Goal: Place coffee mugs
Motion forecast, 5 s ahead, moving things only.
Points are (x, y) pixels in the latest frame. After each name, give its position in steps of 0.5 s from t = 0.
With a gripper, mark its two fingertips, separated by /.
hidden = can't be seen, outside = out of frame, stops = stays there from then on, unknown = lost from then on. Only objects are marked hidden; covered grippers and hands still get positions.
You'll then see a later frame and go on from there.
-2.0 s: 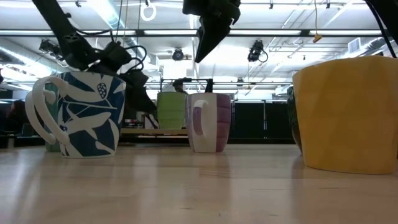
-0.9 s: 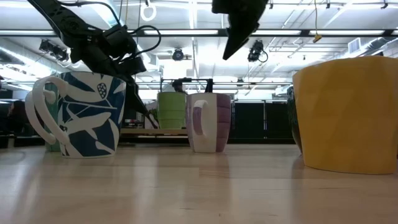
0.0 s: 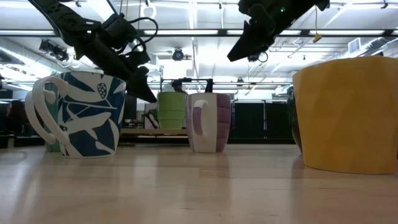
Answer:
green ribbed mug: (172, 110) (173, 110) (177, 110) (180, 111) (180, 111) (182, 111) stops
robot's left gripper: (155, 101)/(157, 101) (157, 115)/(162, 114) (162, 122)/(166, 121) (164, 118)/(169, 118) (167, 119)/(172, 118) (165, 115)/(170, 114) (164, 114)/(170, 114) (171, 114)/(177, 113) (171, 122)/(177, 121) (168, 120)/(175, 119) (169, 120)/(176, 118)
robot's right gripper: (229, 58)/(230, 60) (227, 56)/(229, 58) (227, 55)/(228, 58) (227, 55)/(228, 58) (227, 55)/(228, 58) (226, 55)/(228, 57) (226, 54)/(228, 57) (225, 52)/(227, 55) stops

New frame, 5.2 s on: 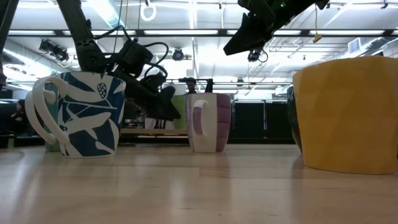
robot's left gripper: (175, 119)/(181, 117) (182, 111)/(186, 109) (179, 112)/(183, 110) (183, 111)/(187, 109) (173, 99)/(175, 100) (159, 100)/(161, 102) (159, 93)/(161, 94) (155, 78)/(154, 73) (128, 68)/(127, 60) (94, 71)/(92, 62) (150, 37)/(149, 32)
robot's right gripper: (225, 51)/(226, 54) (224, 47)/(225, 50) (224, 47)/(225, 50) (224, 47)/(225, 50) (224, 47)/(226, 51) (224, 47)/(225, 50) (226, 47)/(227, 52) (229, 53)/(230, 57) (223, 45)/(223, 48) (220, 42)/(220, 45) (221, 50)/(220, 54)

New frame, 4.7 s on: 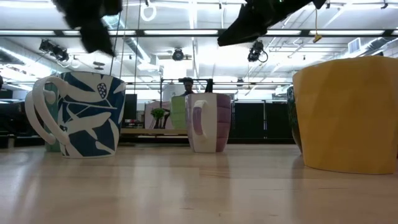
robot's left gripper: (119, 55)/(118, 47) (161, 36)/(160, 31) (168, 60)/(168, 55) (172, 57)/(172, 51) (179, 77)/(179, 71) (179, 105)/(181, 102) (185, 104)/(186, 103) (184, 96)/(185, 93) (182, 80)/(184, 74) (195, 67)/(198, 60) (220, 88)/(228, 84)
robot's right gripper: (218, 40)/(219, 44) (231, 63)/(229, 66) (234, 82)/(232, 84) (240, 94)/(236, 91) (231, 95)/(228, 93) (233, 98)/(231, 97) (228, 91)/(227, 92) (240, 79)/(239, 80) (244, 83)/(244, 81) (252, 74)/(251, 74) (276, 43)/(275, 45)

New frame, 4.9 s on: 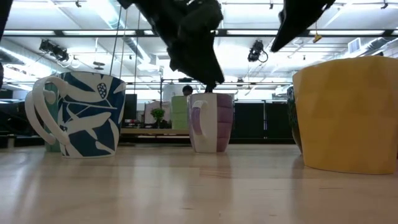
purple ribbed mug with white handle: (210, 122) (209, 122) (208, 122) (193, 122) (189, 121) stops
robot's left gripper: (216, 86)/(223, 82) (222, 102)/(227, 99) (215, 107)/(215, 107) (185, 106)/(183, 106) (178, 104)/(177, 104) (178, 103)/(174, 103) (182, 94)/(171, 93) (210, 77)/(215, 68) (211, 74)/(217, 68) (211, 85)/(219, 80) (211, 79)/(221, 74)
robot's right gripper: (275, 50)/(273, 51) (273, 40)/(272, 42) (274, 37)/(273, 40) (272, 34)/(270, 37) (269, 30)/(268, 35) (268, 30)/(268, 34) (268, 29)/(267, 34) (268, 28)/(266, 33) (274, 24)/(270, 29) (284, 8)/(282, 10) (285, 23)/(285, 24)

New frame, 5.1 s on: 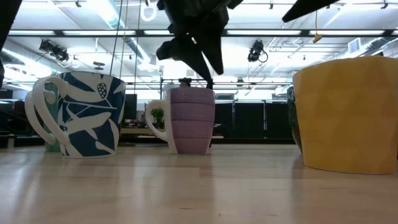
purple ribbed mug with white handle: (186, 120) (186, 120) (186, 120) (186, 119) (193, 106) (198, 96) (200, 104) (201, 115) (198, 118) stops
robot's left gripper: (211, 80)/(221, 74) (210, 80)/(221, 75) (208, 105)/(219, 102) (209, 122)/(211, 122) (196, 101)/(196, 100) (183, 102)/(181, 102) (177, 114)/(175, 114) (178, 124)/(176, 124) (185, 123)/(167, 124) (194, 97)/(183, 93) (199, 98)/(197, 94)
robot's right gripper: (286, 20)/(284, 21) (292, 10)/(289, 12) (294, 8)/(291, 10) (294, 7)/(291, 10) (296, 7)/(292, 10) (298, 13)/(293, 16) (296, 12)/(292, 15) stops

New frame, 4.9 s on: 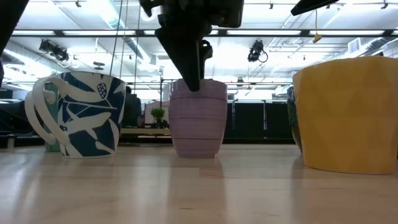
purple ribbed mug with white handle: (198, 118) (198, 118) (188, 120) (181, 102) (169, 91) (153, 89) (146, 97) (153, 109) (159, 113) stops
robot's left gripper: (199, 96)/(196, 92) (204, 105)/(202, 104) (184, 108)/(184, 108) (167, 91)/(167, 90) (161, 91)/(160, 91) (147, 78)/(147, 78) (145, 92)/(145, 92) (154, 103)/(154, 103) (160, 107)/(160, 107) (162, 107)/(162, 107) (160, 105)/(160, 105)
robot's right gripper: (298, 10)/(293, 14) (297, 9)/(292, 13) (295, 11)/(290, 14) (287, 27)/(286, 28) (285, 40)/(285, 39) (270, 42)/(271, 41) (255, 45)/(256, 45) (251, 56)/(252, 56) (250, 55)/(250, 56) stops

